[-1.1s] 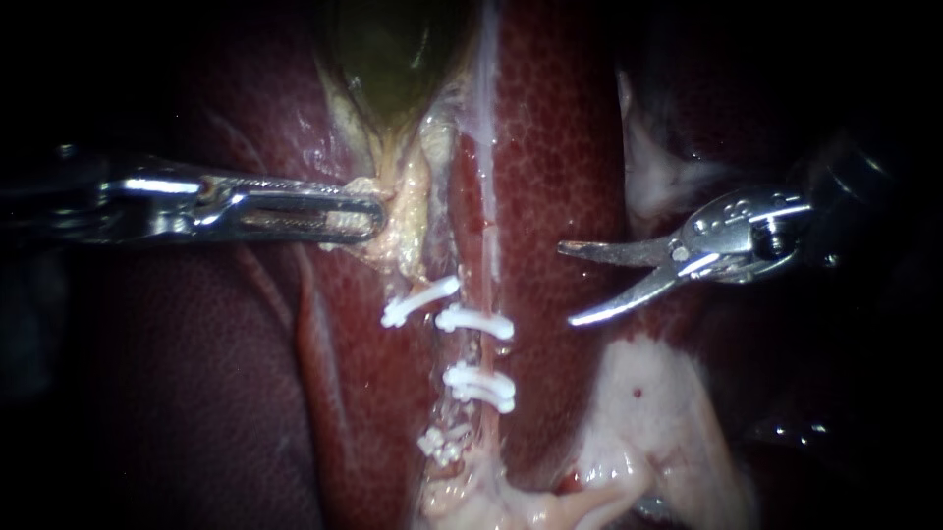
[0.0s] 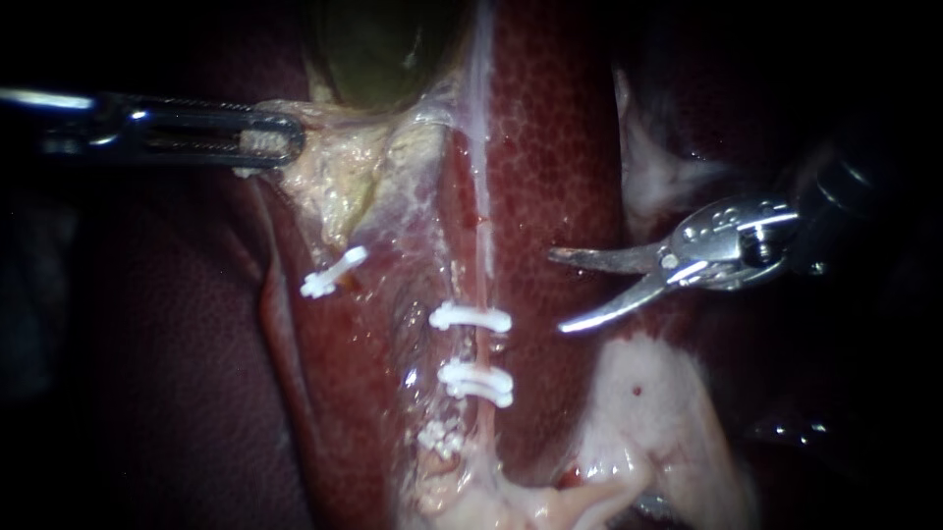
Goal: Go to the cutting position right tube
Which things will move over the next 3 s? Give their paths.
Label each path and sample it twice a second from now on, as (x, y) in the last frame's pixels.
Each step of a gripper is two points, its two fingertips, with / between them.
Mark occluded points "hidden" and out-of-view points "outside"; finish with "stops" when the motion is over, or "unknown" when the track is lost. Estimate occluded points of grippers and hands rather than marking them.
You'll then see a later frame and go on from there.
thin pink tube: (483, 344) (483, 344) (483, 344) (482, 344) (470, 343) (460, 343) (458, 344)
white surgical clip: (471, 318) (471, 318) (471, 318) (470, 318) (454, 322) (441, 327) (438, 328)
pair of white surgical clips: (476, 383) (476, 383) (476, 383) (475, 384) (461, 389) stops
right gripper: (548, 255)/(558, 328) (529, 292)/(527, 357) (500, 327)/(486, 383) (480, 339)/(461, 393) (444, 345)/(436, 400) (408, 345)/(408, 400) (396, 342)/(395, 397)

